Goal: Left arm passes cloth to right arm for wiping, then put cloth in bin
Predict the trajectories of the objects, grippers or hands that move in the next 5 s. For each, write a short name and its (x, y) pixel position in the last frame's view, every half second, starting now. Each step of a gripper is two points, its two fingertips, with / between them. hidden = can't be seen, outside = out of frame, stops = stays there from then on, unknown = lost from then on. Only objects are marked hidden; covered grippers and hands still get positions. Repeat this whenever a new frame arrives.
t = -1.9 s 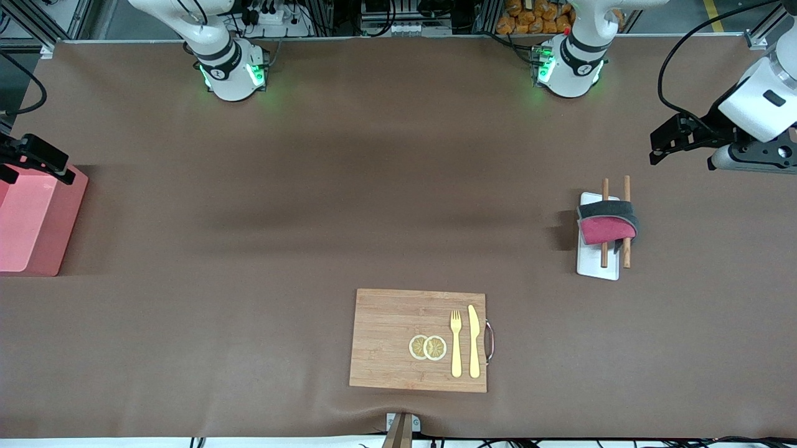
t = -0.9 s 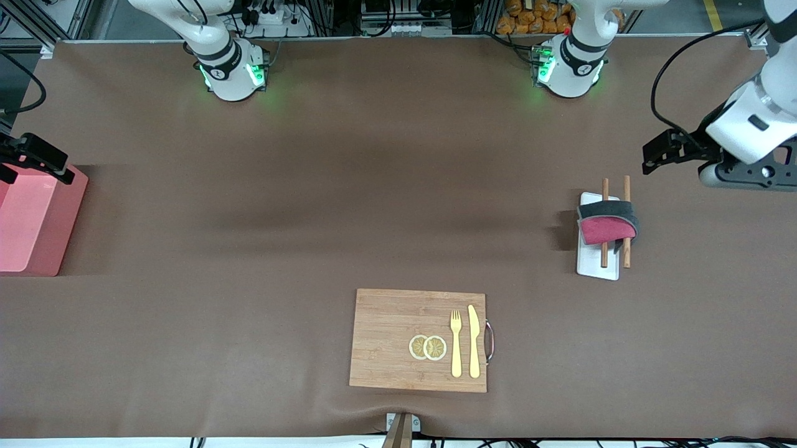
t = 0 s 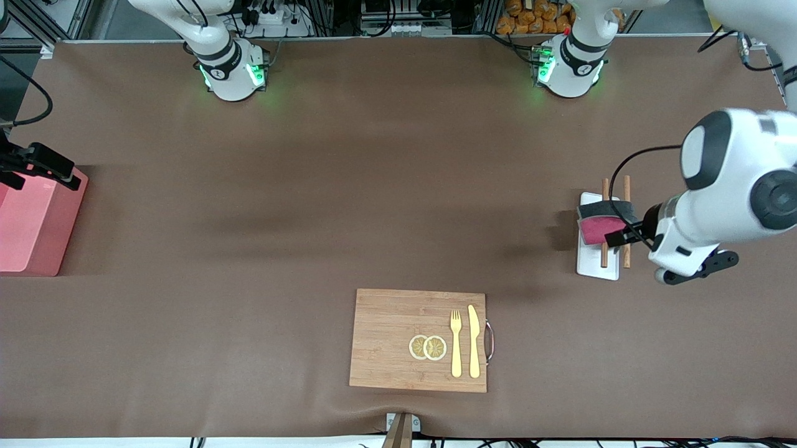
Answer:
pink and grey cloth: (606, 223) (606, 223) (606, 223) (606, 223) (606, 223) (606, 223) (606, 223) (606, 224) (595, 225) (525, 213) (450, 207)
robot's left gripper: (613, 239)/(653, 225) (602, 259)/(636, 239) (607, 265)/(628, 234) (610, 254)/(626, 221) (617, 243)/(632, 210) (612, 238)/(626, 205) (619, 228)/(624, 213) (624, 224)/(625, 221) (612, 214)/(613, 212) (536, 198)/(537, 196) (459, 191)/(460, 189)
robot's right gripper: (24, 185)/(76, 186) (35, 180)/(85, 180) (39, 182)/(88, 182) (49, 185)/(97, 184) (50, 185)/(98, 184) (51, 185)/(99, 185) (52, 186)/(100, 186) (52, 187)/(99, 186) (64, 185)/(110, 186) (126, 165)/(157, 182) (240, 154)/(261, 189)

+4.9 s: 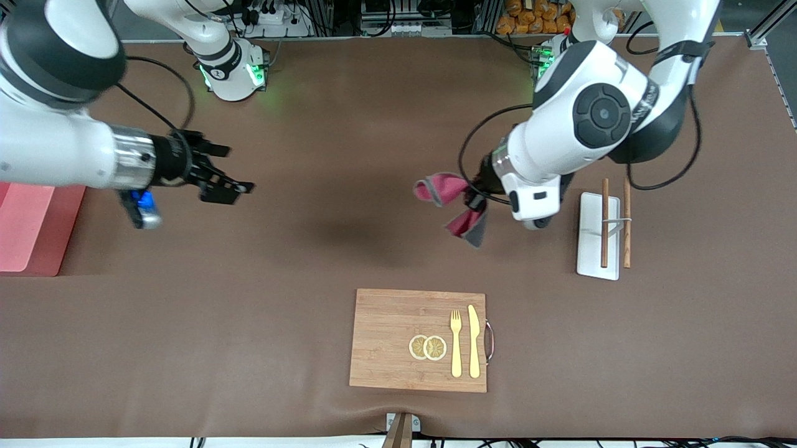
pink and grey cloth: (456, 207) (406, 208) (374, 210) (377, 212) (363, 216) (331, 231) (253, 250) (137, 252) (119, 256) (177, 256) (275, 246)
robot's left gripper: (468, 191)/(469, 189) (401, 189)/(402, 187) (375, 195)/(376, 192) (375, 196)/(376, 194) (379, 208)/(383, 192) (432, 250)/(437, 210) (575, 279)/(577, 236) (657, 275)/(662, 234) (728, 221)/(754, 191) (703, 170)/(755, 160) (682, 148)/(739, 148)
robot's right gripper: (229, 153)/(251, 186) (299, 175)/(311, 216) (344, 180)/(352, 219) (357, 190)/(359, 198) (356, 195)/(356, 195) (315, 211)/(315, 211) (224, 245)/(225, 246) (100, 248)/(100, 248) (68, 250)/(69, 250) (173, 255)/(174, 255) (281, 243)/(282, 243)

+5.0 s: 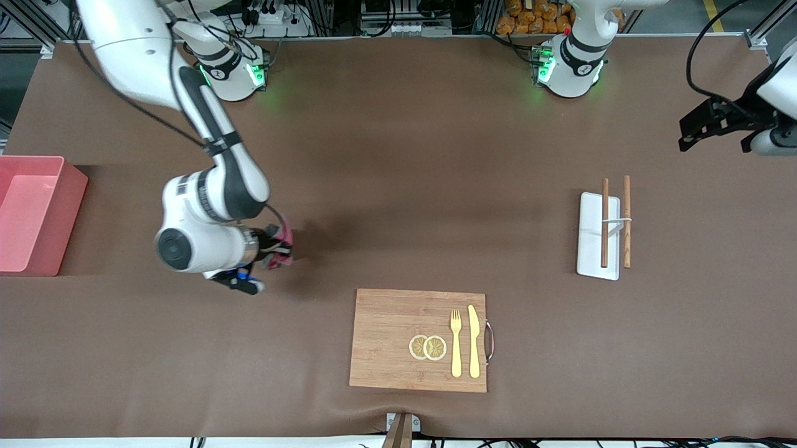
pink and grey cloth: (279, 245) (286, 241) (183, 246) (70, 232) (16, 221) (14, 218) (19, 224) stops
robot's left gripper: (683, 147)/(740, 147) (674, 141)/(732, 143) (671, 141)/(727, 143) (668, 141)/(724, 143) (671, 141)/(727, 143) stops
robot's right gripper: (284, 242)/(285, 242) (295, 240)/(295, 240) (177, 242)/(178, 242) (23, 232)/(24, 231) outside outside outside outside outside/(10, 249) (32, 257)/(73, 250) (73, 217)/(116, 217)

